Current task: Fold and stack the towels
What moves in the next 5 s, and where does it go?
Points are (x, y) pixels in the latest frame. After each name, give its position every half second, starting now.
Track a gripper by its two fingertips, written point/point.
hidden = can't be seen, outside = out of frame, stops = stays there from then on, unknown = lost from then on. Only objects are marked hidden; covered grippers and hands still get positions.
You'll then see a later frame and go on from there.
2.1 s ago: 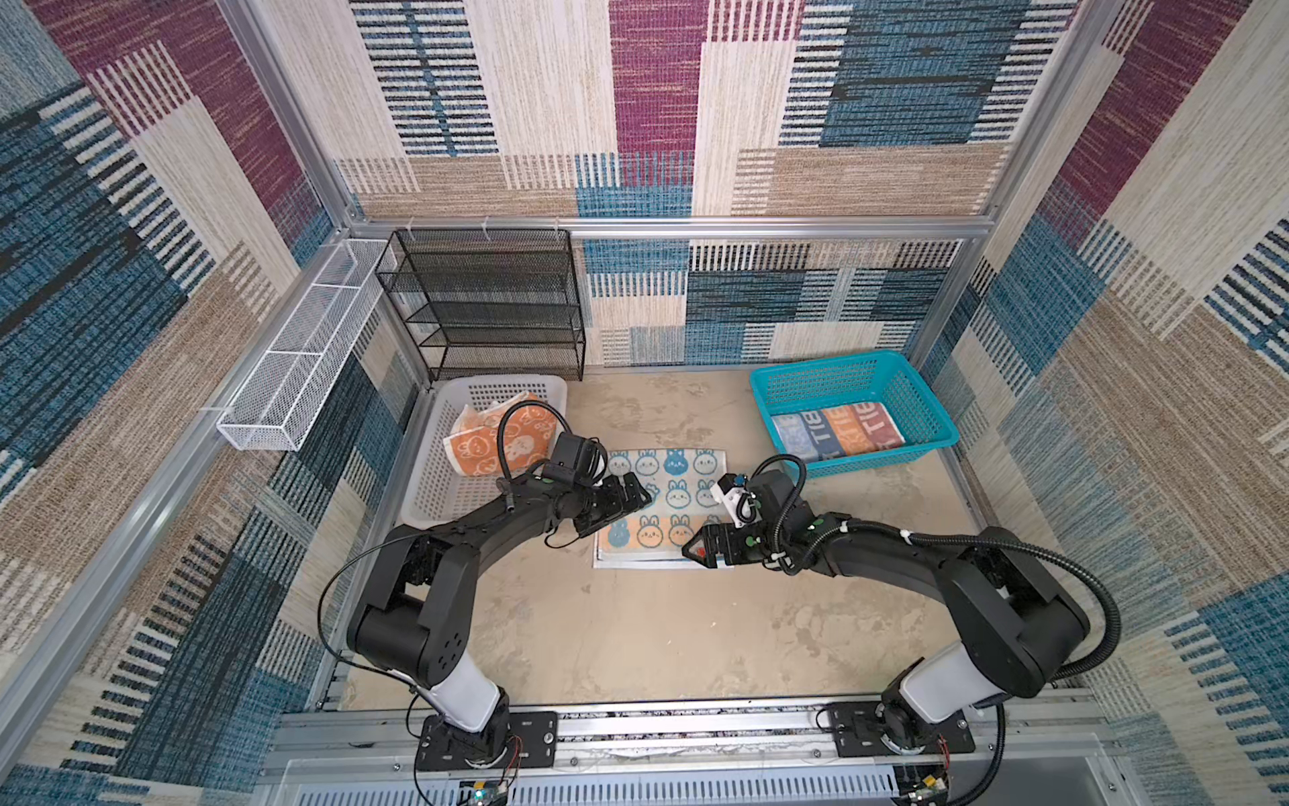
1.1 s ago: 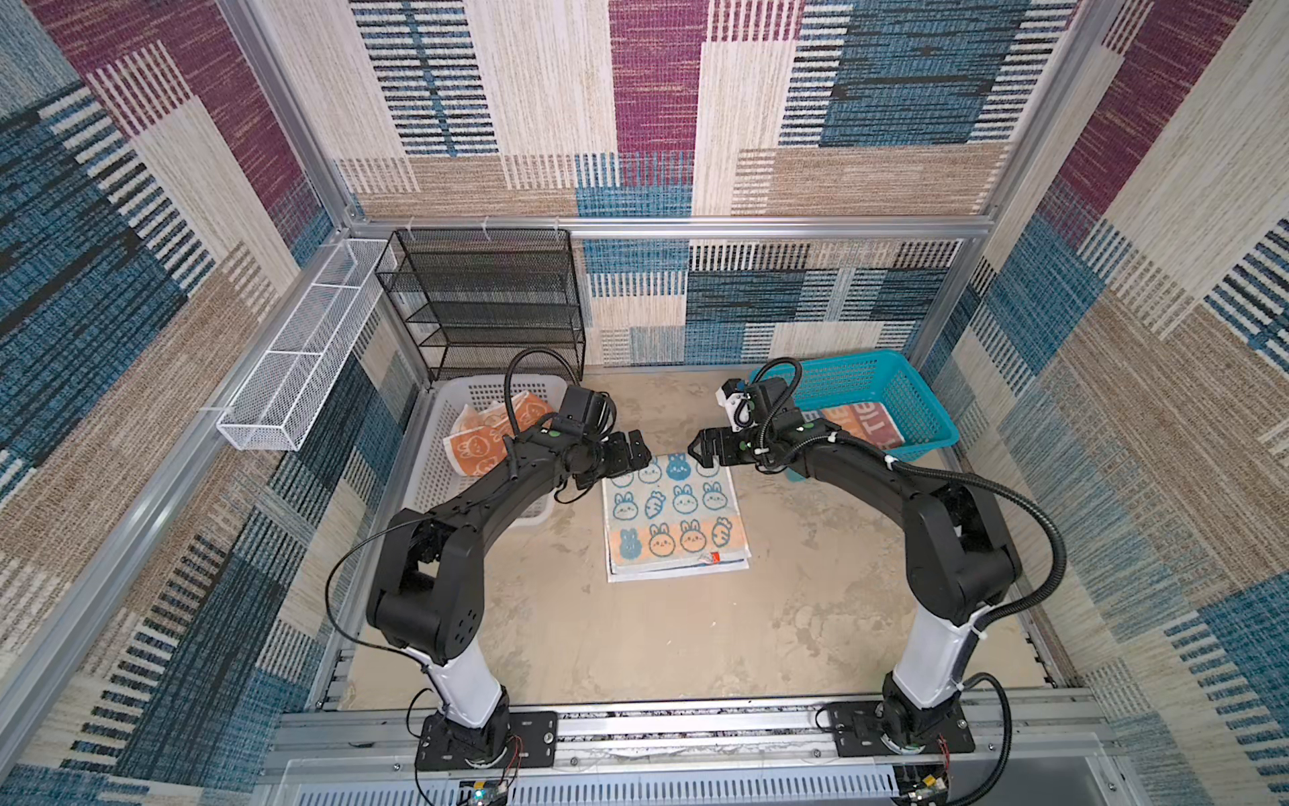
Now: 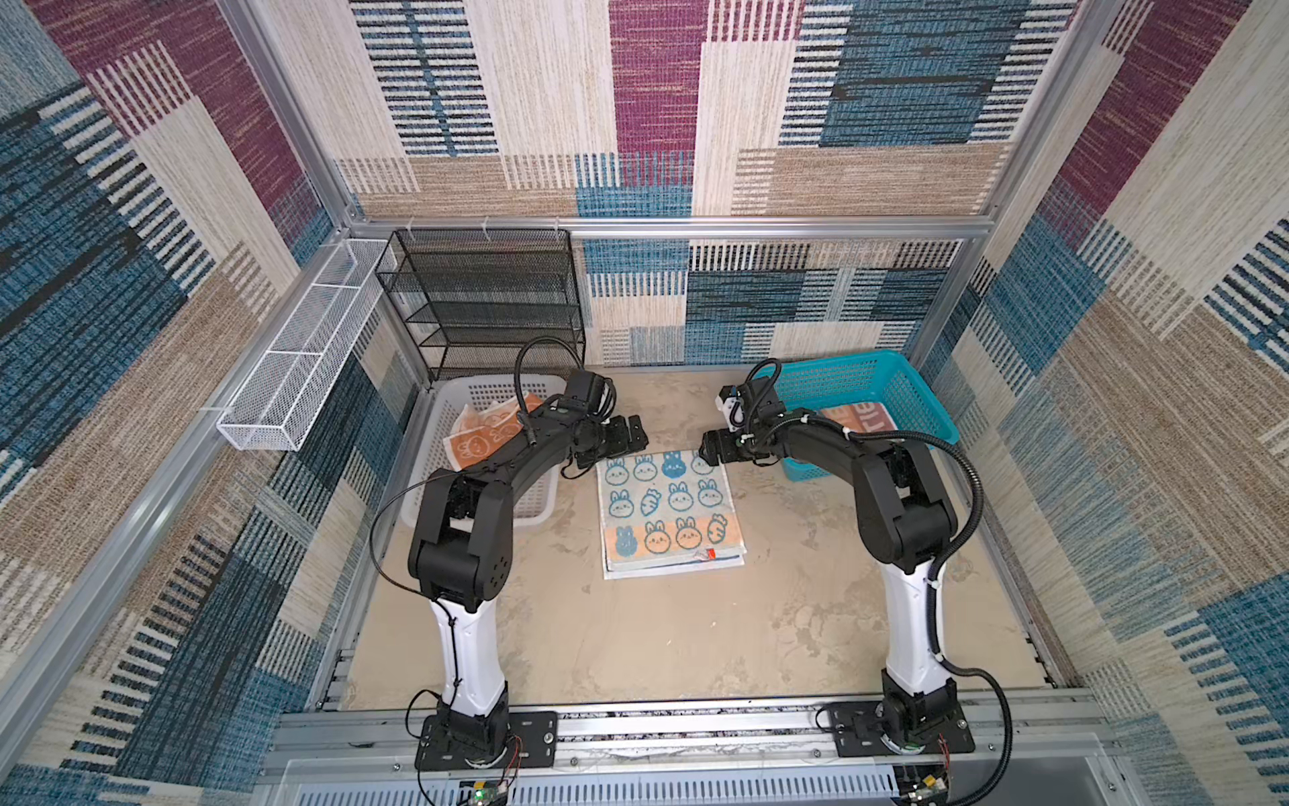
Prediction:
cream towel with blue rabbits: (671, 514) (671, 514) (671, 514) (671, 514) (671, 514) (669, 515) (666, 517) (666, 529) (667, 543) stops
robot's left gripper: (607, 454)/(648, 441) (598, 459)/(641, 449) (586, 464)/(631, 457) (587, 466)/(618, 459) (596, 465)/(610, 463) (603, 459)/(604, 459) (599, 458)/(600, 458) (593, 509)/(594, 509) (599, 535)/(600, 535) (601, 557)/(602, 557) (582, 539)/(619, 533)
robot's right gripper: (700, 453)/(734, 448) (711, 453)/(726, 449) (708, 454)/(718, 451) (712, 453)/(713, 453) (712, 453)/(714, 453) (715, 452)/(716, 452) (725, 456)/(726, 456) (728, 524)/(730, 523) (732, 524)/(734, 524) (736, 546)/(738, 546) (717, 535)/(745, 529)

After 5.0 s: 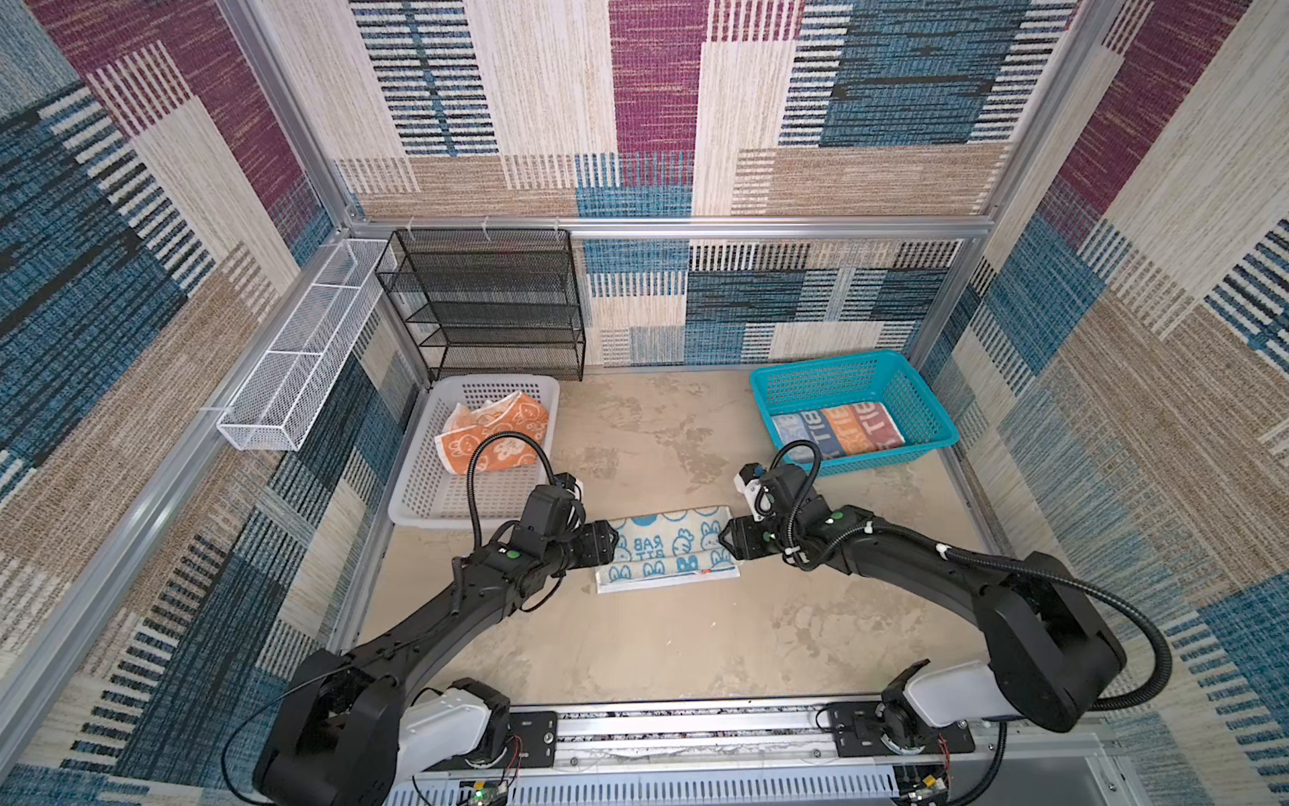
cream towel with blue rabbits: (667, 550) (667, 549) (665, 548) (664, 548) (666, 548) (663, 549) (667, 526) (708, 462) (762, 420) (781, 420) (798, 422)
robot's left gripper: (583, 541)/(617, 536) (610, 546)/(650, 534) (606, 563)/(647, 548) (613, 531)/(655, 520) (615, 572)/(655, 559) (612, 573)/(652, 560) (604, 568)/(646, 556) (632, 490)/(676, 481) (685, 446)/(729, 440) (701, 440)/(745, 435) (720, 432)/(764, 428)
robot's right gripper: (719, 539)/(745, 534) (691, 548)/(724, 546) (692, 576)/(719, 574) (706, 535)/(737, 532) (711, 541)/(744, 542) (696, 548)/(712, 546) (702, 533)/(704, 533) (728, 441)/(731, 441) (793, 403)/(796, 403) (813, 423)/(816, 423) (838, 420)/(842, 419)

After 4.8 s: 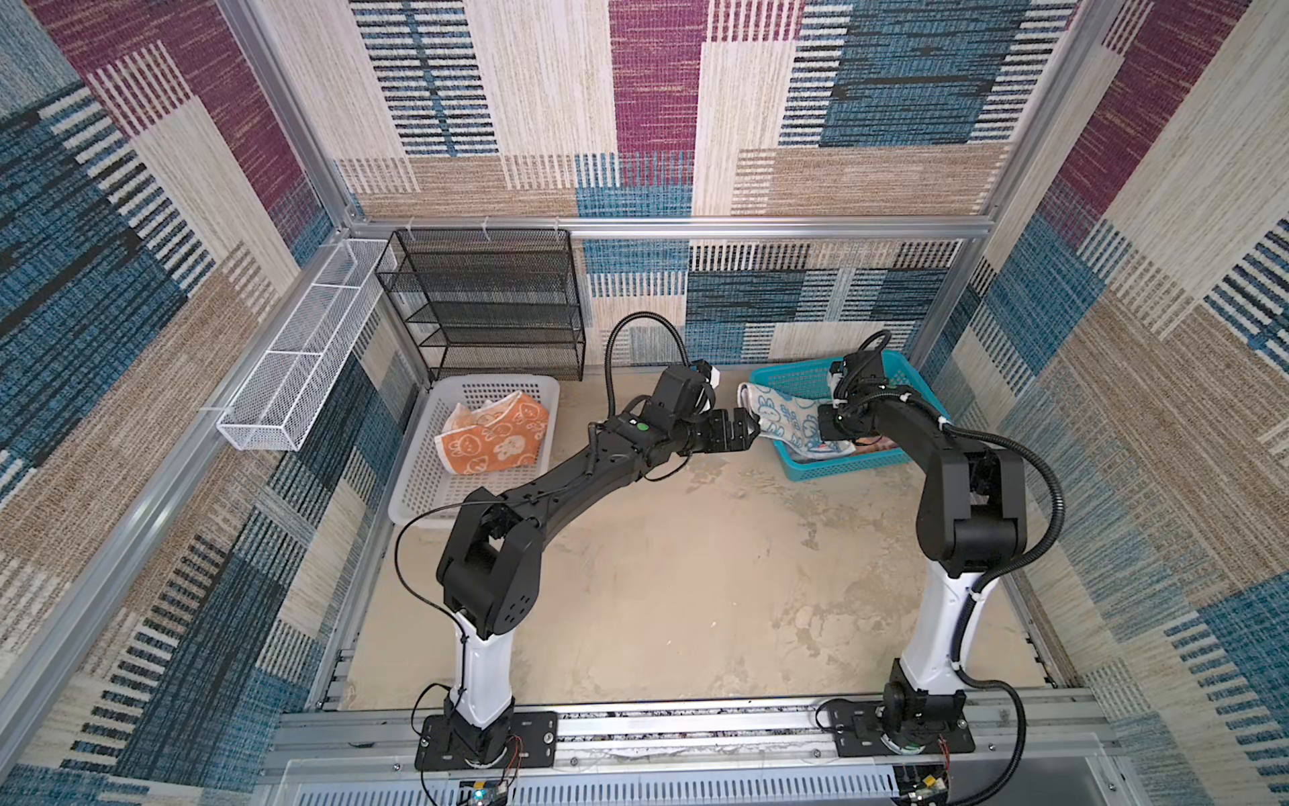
cream towel with blue rabbits: (794, 421) (805, 424) (811, 419) (816, 419) (813, 421) (806, 424) (792, 430) (775, 425) (773, 419) (781, 427) (737, 415)
teal plastic basket: (850, 413) (850, 413) (850, 413) (849, 413) (848, 414) (846, 424) (841, 441) stops
striped towel with letters: (838, 431) (838, 431) (841, 433) (841, 433) (840, 434) (837, 443) (829, 458) stops
robot's left gripper: (715, 433)/(760, 429) (723, 432)/(767, 428) (724, 436)/(768, 432) (758, 427)/(801, 425) (768, 441)/(794, 440) (759, 437)/(771, 436) (749, 441)/(757, 440) (720, 437)/(746, 430) (695, 440)/(735, 428) (693, 441)/(734, 429) (661, 426)/(699, 410)
robot's right gripper: (831, 428)/(835, 427) (842, 426)/(845, 425) (848, 406)/(851, 404) (840, 404)/(843, 403) (844, 409)/(847, 408) (836, 412)/(839, 411) (809, 420)/(812, 419) (779, 414)/(782, 414) (751, 400)/(754, 399) (791, 416)/(794, 417) (772, 366)/(775, 365)

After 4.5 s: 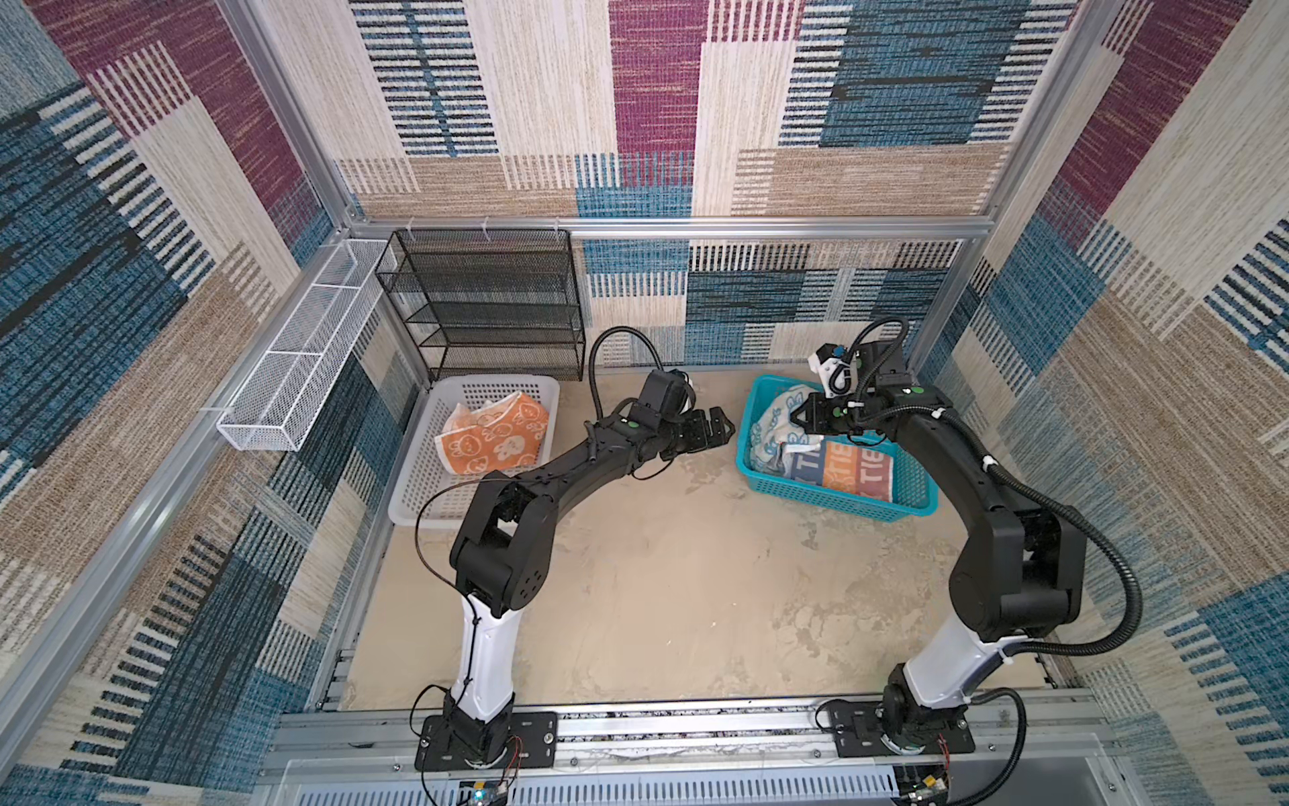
cream towel with blue rabbits: (781, 427) (737, 415) (692, 404) (696, 408) (732, 424) (768, 440) (796, 451) (806, 452) (822, 457) (835, 463) (844, 465)
robot's left gripper: (693, 441)/(734, 429) (661, 426)/(700, 410) (598, 430)/(634, 409) (601, 435)/(636, 414) (621, 434)/(657, 415) (636, 436)/(673, 419) (640, 440)/(677, 422) (644, 442)/(682, 425) (648, 445)/(685, 429) (650, 449)/(688, 432) (661, 444)/(700, 430)
robot's right gripper: (791, 416)/(793, 417) (772, 366)/(775, 365) (692, 331)/(696, 331) (743, 414)/(745, 414) (787, 435)/(790, 436) (816, 451)/(819, 452) (827, 464)/(831, 464) (838, 453)/(841, 454) (864, 459)/(867, 460) (863, 470)/(891, 481) (859, 424)/(900, 442)

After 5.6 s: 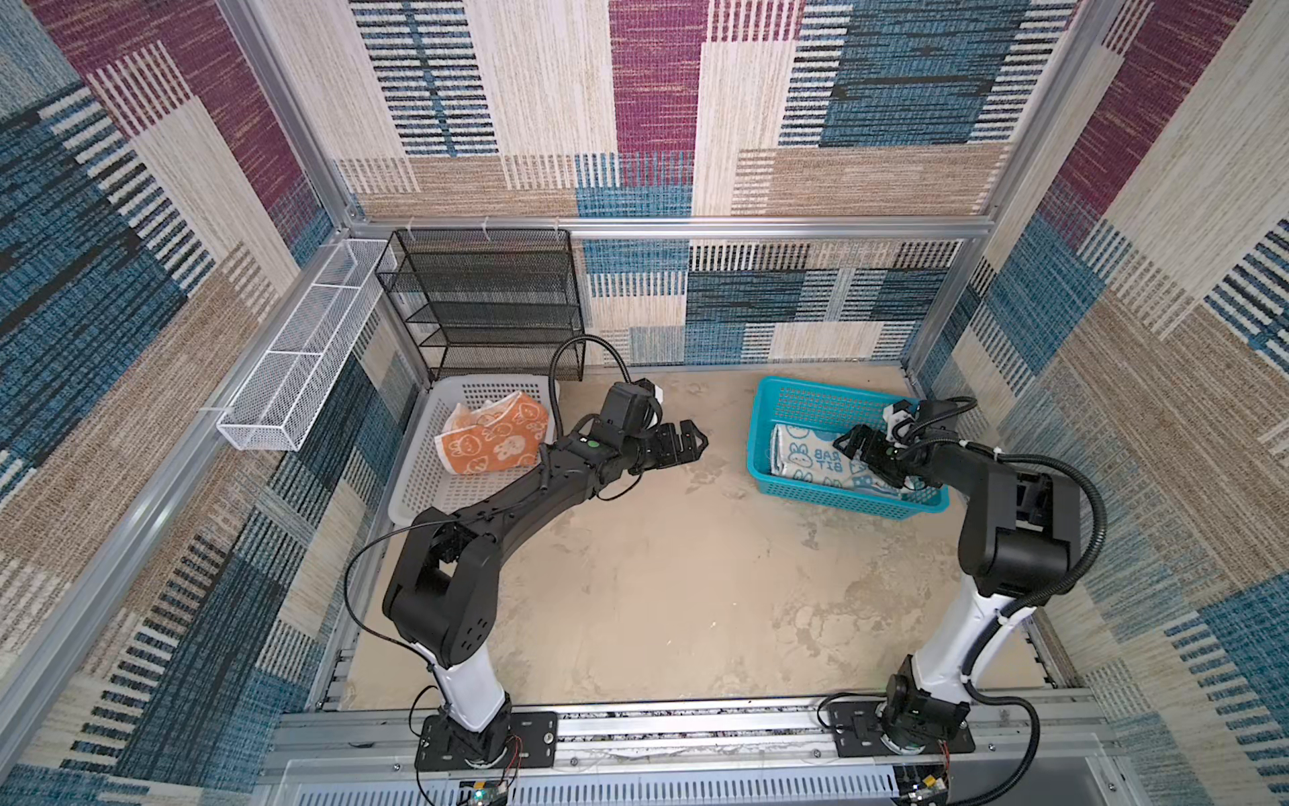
cream towel with blue rabbits: (842, 463) (840, 431) stops
orange patterned towel: (491, 433) (491, 433) (491, 433) (491, 433) (491, 433) (491, 433) (491, 433) (491, 433) (499, 428) (588, 456) (702, 498)
teal plastic basket: (848, 447) (848, 419) stops
robot's left gripper: (664, 452)/(706, 441) (651, 456)/(696, 447) (620, 431)/(671, 425) (523, 446)/(579, 433) (451, 493)/(503, 466) (453, 493)/(499, 465) (484, 478)/(521, 452) (507, 462)/(512, 459) (495, 428)/(496, 427) (616, 395)/(618, 394) (659, 455)/(692, 451)
robot's right gripper: (835, 444)/(868, 466) (835, 416)/(868, 435) (847, 395)/(883, 415) (764, 333)/(809, 341) (609, 361)/(648, 350) (542, 416)/(580, 389) (564, 435)/(602, 404) (588, 440)/(627, 408) (594, 421)/(637, 390) (704, 410)/(757, 395) (741, 460)/(791, 451)

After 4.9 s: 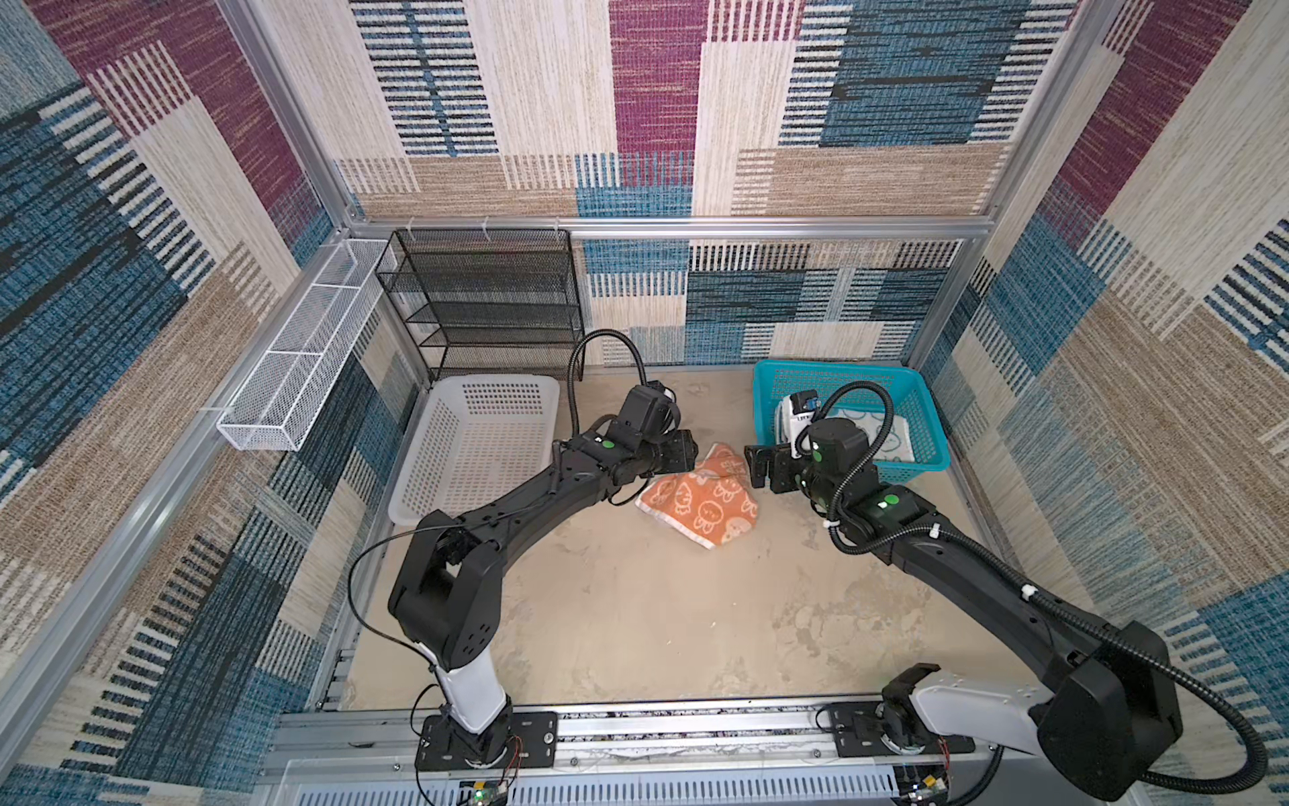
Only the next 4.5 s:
orange patterned towel: (701, 498) (705, 498) (705, 496) (704, 492) (703, 488) (698, 485) (686, 484) (674, 487) (663, 479) (647, 465)
robot's left gripper: (669, 452)/(697, 449) (628, 495)/(673, 489) (621, 520)/(667, 509) (630, 525)/(673, 512) (637, 514)/(666, 504) (648, 501)/(660, 497) (644, 497)/(645, 497) (627, 486)/(629, 485) (625, 486)/(627, 486) (600, 418)/(602, 418)
robot's right gripper: (746, 449)/(797, 441) (712, 528)/(756, 513) (697, 554)/(737, 540) (717, 535)/(732, 531) (718, 531)/(727, 528) (719, 530)/(726, 528) (718, 531)/(728, 528) (702, 543)/(722, 534) (717, 550)/(729, 545) (719, 444)/(721, 443)

